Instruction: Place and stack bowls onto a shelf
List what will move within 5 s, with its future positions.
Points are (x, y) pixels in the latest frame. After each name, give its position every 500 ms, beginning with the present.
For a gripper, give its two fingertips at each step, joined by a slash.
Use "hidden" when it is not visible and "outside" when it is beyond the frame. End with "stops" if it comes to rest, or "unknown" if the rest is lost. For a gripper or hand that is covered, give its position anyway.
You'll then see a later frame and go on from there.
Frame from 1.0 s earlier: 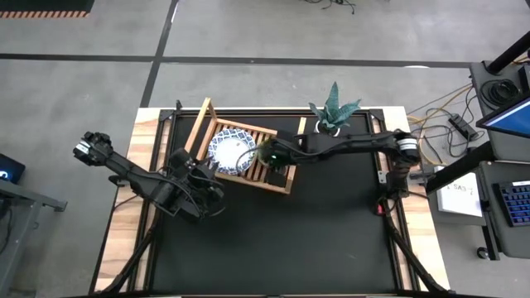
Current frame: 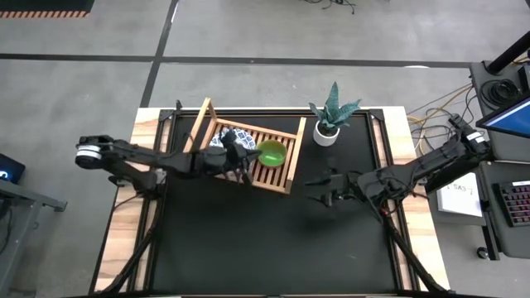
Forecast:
left gripper: (261, 151)/(261, 153) (265, 154)/(265, 156) (265, 161)/(265, 163) (248, 176)/(248, 179) (225, 169)/(225, 171) (213, 166)/(213, 167) stops
right gripper: (306, 196)/(304, 184) (305, 194)/(303, 182) (307, 193)/(304, 180) (322, 190)/(316, 178) (339, 177)/(338, 172) (345, 174)/(345, 172) (341, 174)/(341, 171) stops

